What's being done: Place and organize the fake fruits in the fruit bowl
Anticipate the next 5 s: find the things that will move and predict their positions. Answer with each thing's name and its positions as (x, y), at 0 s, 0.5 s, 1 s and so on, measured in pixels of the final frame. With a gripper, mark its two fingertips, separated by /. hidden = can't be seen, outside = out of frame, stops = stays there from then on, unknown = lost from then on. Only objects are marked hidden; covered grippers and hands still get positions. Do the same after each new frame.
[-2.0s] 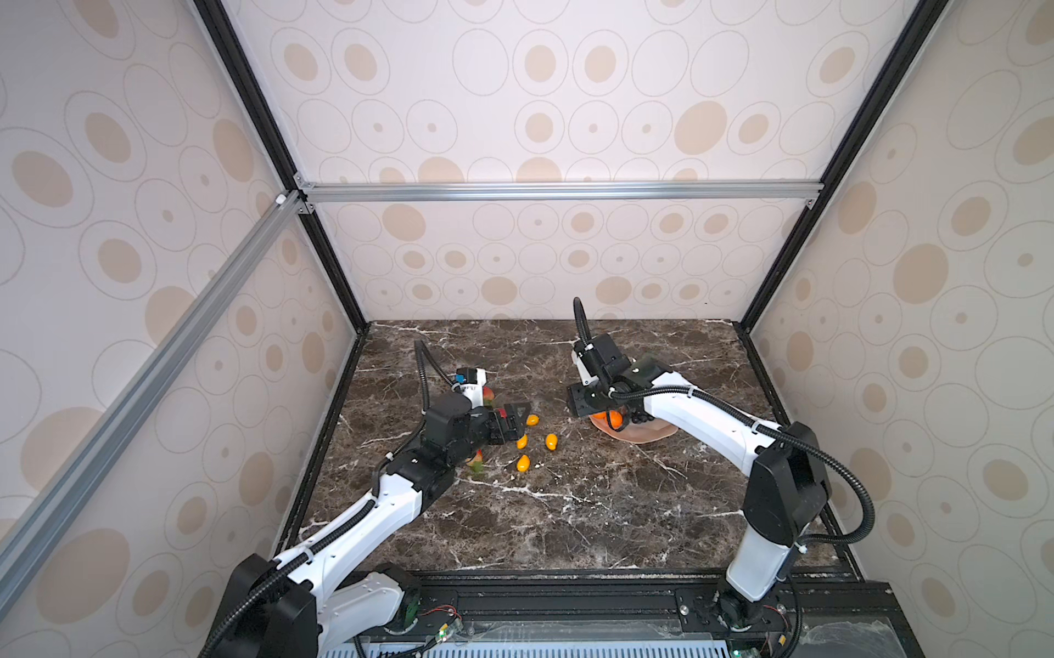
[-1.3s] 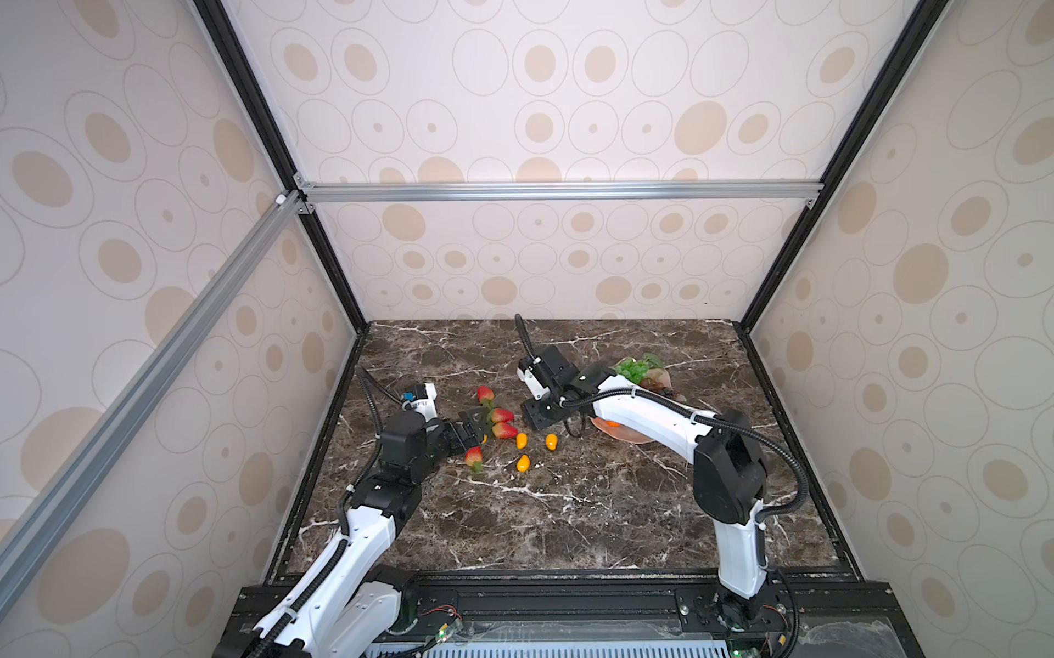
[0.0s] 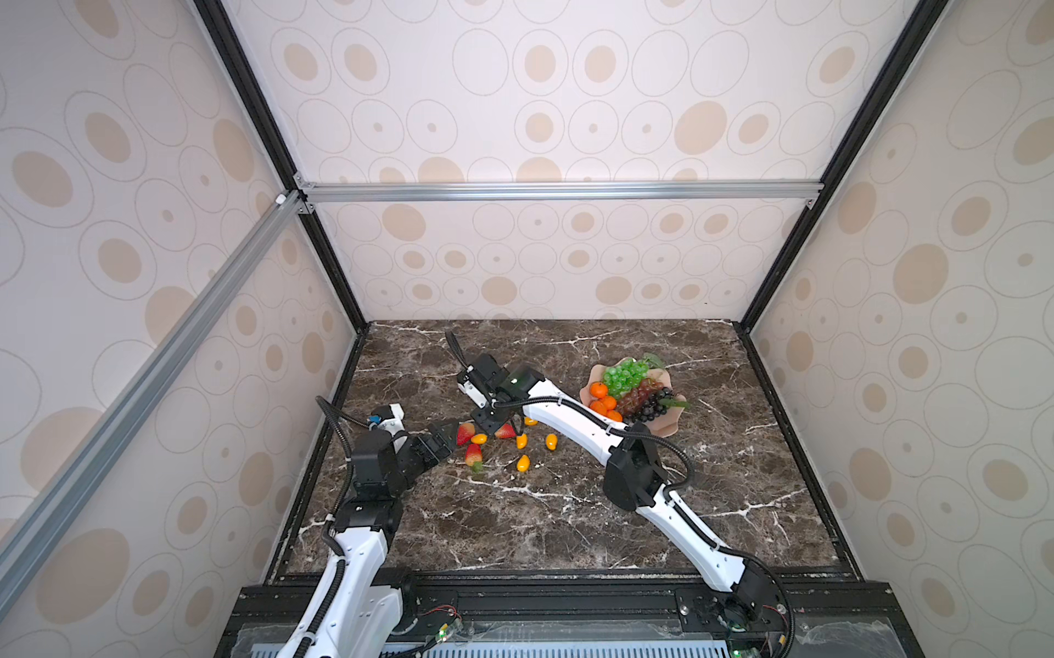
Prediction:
red strawberry: (504, 429) (504, 429) (504, 431) (504, 433) (504, 434) (504, 434) (504, 434) (504, 433) (504, 427) (514, 415) (561, 416)
robot's left gripper: (429, 440)/(455, 422) (429, 440)/(456, 422) (430, 440)/(456, 422) (430, 440)/(456, 422) (430, 441)/(456, 423) (430, 441)/(456, 423) (430, 441)/(456, 423) (429, 440)/(456, 422) (430, 439)/(457, 422) (440, 424)/(467, 413) (492, 415)/(518, 413)
robot's right gripper: (477, 424)/(489, 414) (476, 427)/(487, 417) (480, 427)/(490, 418) (483, 429)/(491, 421) (484, 428)/(490, 422) (484, 427)/(489, 423) (485, 426)/(487, 424) (485, 425)/(485, 425) (482, 414)/(482, 414) (489, 395)/(489, 395) (539, 398)/(539, 398)

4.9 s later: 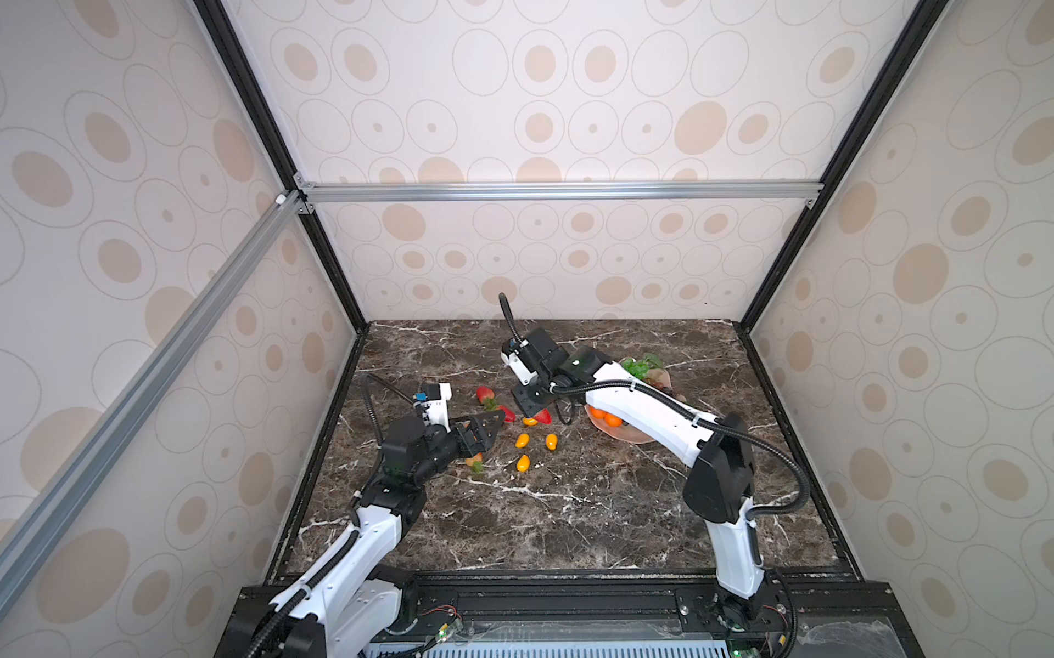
red strawberry: (542, 416) (613, 415) (647, 417) (668, 423) (671, 423) (670, 421) (665, 422) (660, 423) stops
robot's left gripper: (478, 418)/(504, 414) (533, 409)/(561, 412) (574, 411)/(602, 418) (585, 410)/(613, 419) (589, 412)/(617, 422) (590, 414)/(618, 424) (590, 413)/(618, 424) (587, 410)/(616, 420) (542, 404)/(576, 410) (482, 420)/(519, 417) (440, 431)/(476, 419)
robot's right gripper: (521, 397)/(521, 397) (596, 394)/(596, 394) (631, 397)/(631, 397) (641, 407)/(641, 407) (648, 407)/(648, 407) (647, 410)/(647, 409) (641, 416)/(647, 405) (633, 412)/(645, 395) (613, 392)/(635, 382) (565, 409)/(586, 403) (508, 444)/(523, 440)

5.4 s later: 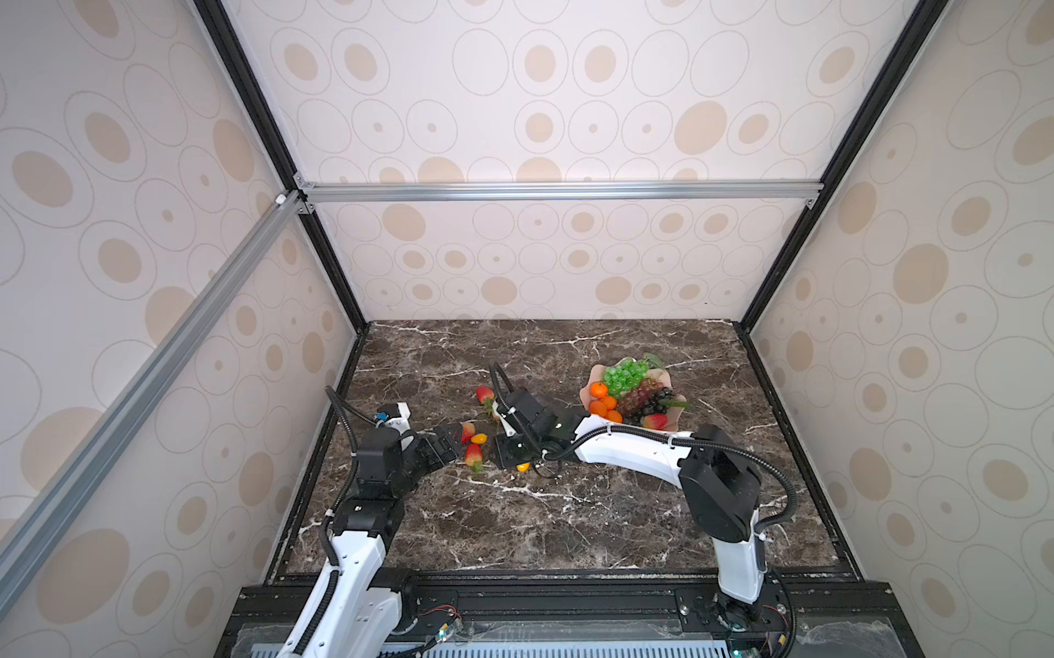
robot's left gripper: (427, 442)/(459, 426) (423, 445)/(454, 428) (423, 446)/(453, 428) (425, 447)/(454, 429) (426, 445)/(455, 428) (428, 445)/(457, 428) (435, 436)/(463, 423) (480, 422)/(509, 418) (528, 415)/(560, 418) (557, 407)/(587, 413) (558, 404)/(588, 410)
robot's right gripper: (487, 457)/(501, 454) (465, 473)/(479, 469) (465, 472)/(480, 468) (469, 469)/(482, 466) (474, 469)/(480, 468) (477, 468)/(477, 468) (492, 457)/(492, 457) (542, 439)/(542, 439) (590, 424)/(590, 424) (632, 428)/(632, 428) (643, 432)/(643, 432)

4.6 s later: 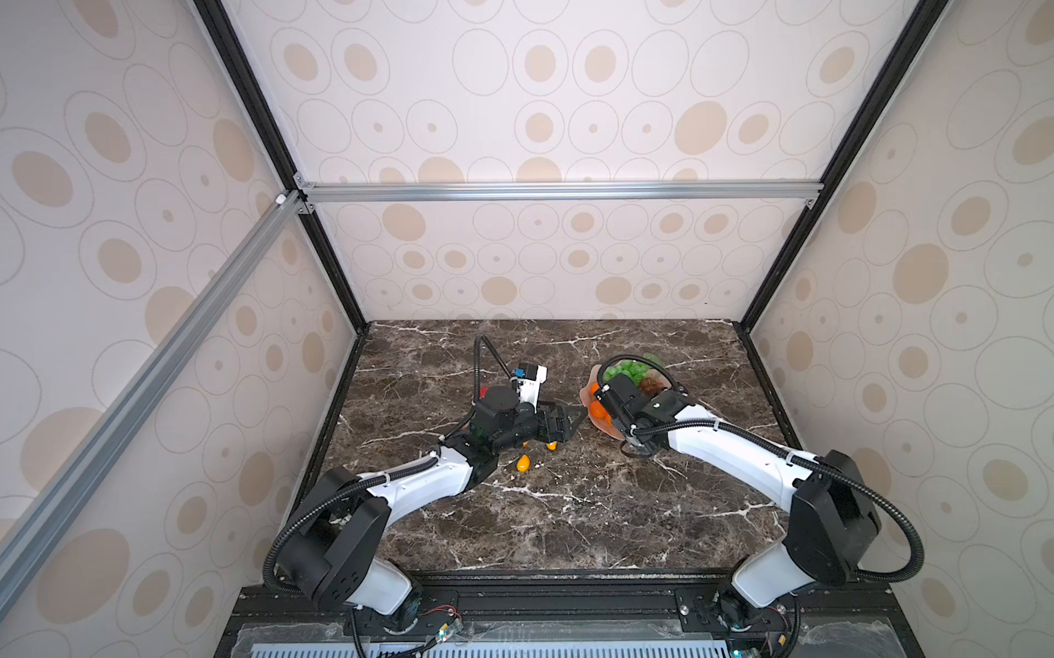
robot's left gripper: (557, 406)/(587, 412) (558, 404)/(588, 410) (558, 403)/(588, 409) (558, 401)/(587, 407) (552, 400)/(582, 404) (539, 396)/(568, 398) (528, 398)/(557, 398) (498, 402)/(528, 399) (464, 414)/(493, 405) (453, 421)/(480, 408) (454, 408)/(475, 397)
robot's right gripper: (636, 428)/(636, 428) (642, 432)/(642, 432) (632, 431)/(632, 431) (624, 425)/(629, 433) (614, 411)/(626, 431) (611, 404)/(626, 424) (606, 404)/(624, 422) (574, 404)/(595, 412) (516, 407)/(533, 404) (499, 407)/(515, 399) (518, 407)/(535, 399)

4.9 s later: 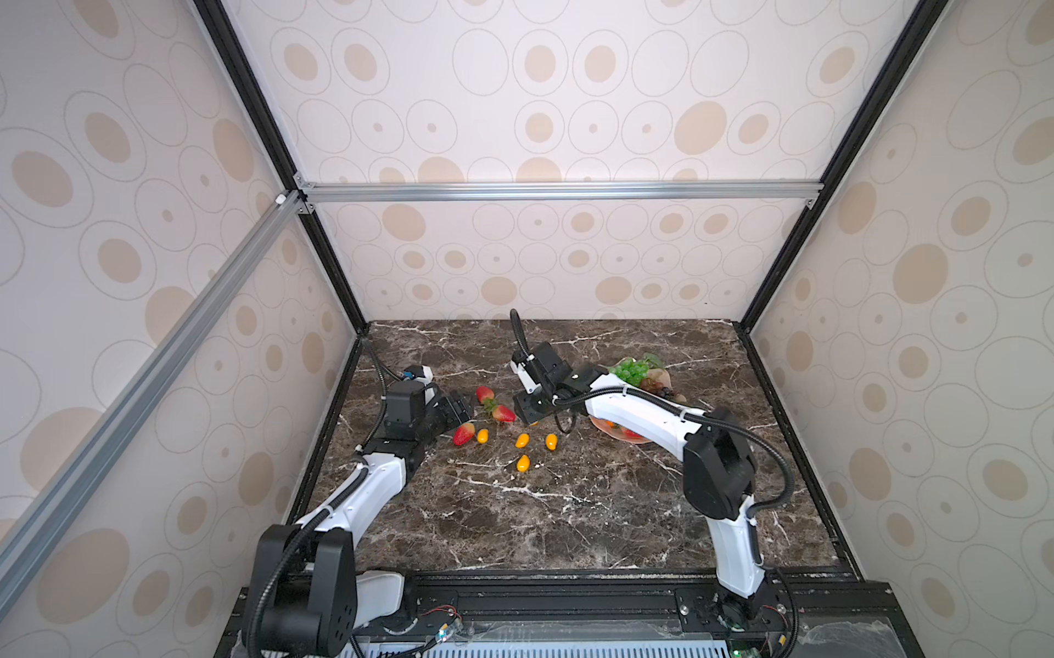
robot's left gripper: (448, 408)/(473, 396) (477, 401)/(491, 395) (488, 405)/(497, 401) (484, 410)/(494, 405) (484, 414)/(495, 408) (486, 412)/(496, 406) (480, 405)/(494, 396) (483, 408)/(496, 396) (488, 412)/(501, 399) stops
robot's right gripper: (514, 411)/(531, 403) (534, 411)/(552, 403) (548, 406)/(565, 401) (549, 412)/(567, 407) (548, 411)/(565, 405) (547, 412)/(564, 406) (546, 413)/(563, 407) (546, 413)/(563, 407) (549, 418)/(566, 412) stops

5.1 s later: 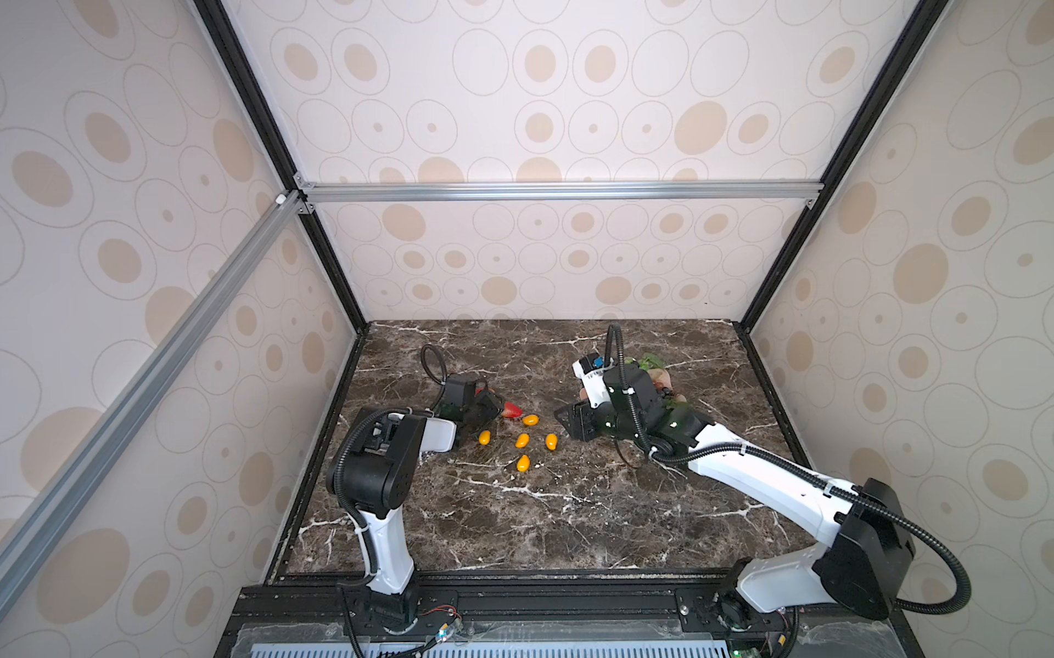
red strawberry: (511, 410) (511, 410) (512, 410) (512, 409) (512, 407) (512, 404) (524, 400) (554, 394) (584, 388) (620, 401) (642, 414)
robot's left gripper: (493, 410)/(504, 399) (495, 408)/(504, 399) (497, 407)/(503, 401) (498, 407)/(502, 403) (500, 405)/(501, 404) (501, 397)/(502, 396) (504, 389)/(505, 388) (521, 382)/(522, 382) (568, 370)/(569, 369) (616, 383)/(618, 383) (640, 398)/(641, 398)
robot's right gripper: (555, 414)/(573, 407) (555, 414)/(573, 407) (554, 415)/(573, 408) (554, 415)/(572, 408) (554, 416)/(572, 409) (558, 414)/(577, 407) (563, 410)/(588, 402) (575, 406)/(602, 401) (607, 403)/(639, 403) (646, 408)/(679, 414) (656, 414)/(690, 421)

